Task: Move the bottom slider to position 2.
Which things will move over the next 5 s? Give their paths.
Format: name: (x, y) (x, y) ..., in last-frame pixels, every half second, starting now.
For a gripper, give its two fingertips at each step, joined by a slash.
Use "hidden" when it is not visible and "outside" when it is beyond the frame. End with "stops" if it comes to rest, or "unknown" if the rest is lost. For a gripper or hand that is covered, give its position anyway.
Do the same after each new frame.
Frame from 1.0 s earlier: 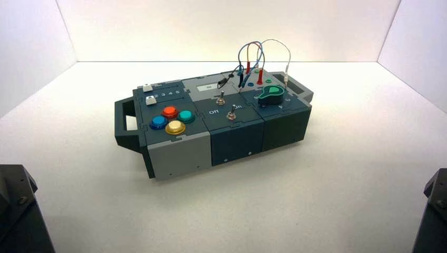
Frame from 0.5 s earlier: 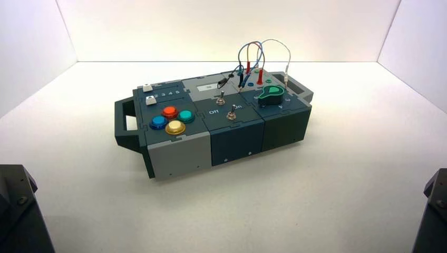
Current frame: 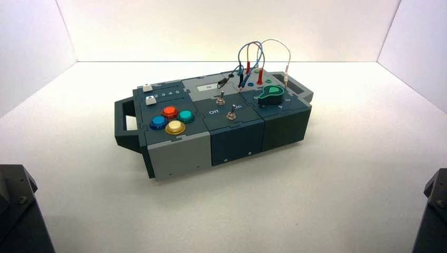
robot's left gripper: outside outside outside (112, 12)/(112, 12) (131, 49)/(131, 49) (131, 67)/(131, 67) (125, 91)/(125, 91) (135, 90)/(135, 90) (138, 98)/(138, 98) (142, 99)/(142, 99) (152, 98)/(152, 98)

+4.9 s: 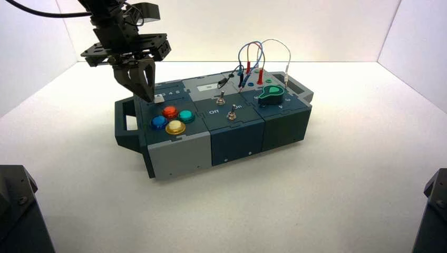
robot's left gripper: (152, 98)/(152, 98) (149, 84)/(149, 84) (161, 79)/(161, 79) (165, 87)/(165, 87) (166, 94)/(166, 94) (169, 85)/(169, 85) (161, 86)/(161, 86) (146, 85)/(146, 85) (145, 97)/(145, 97) (149, 96)/(149, 96) (151, 97)/(151, 97)

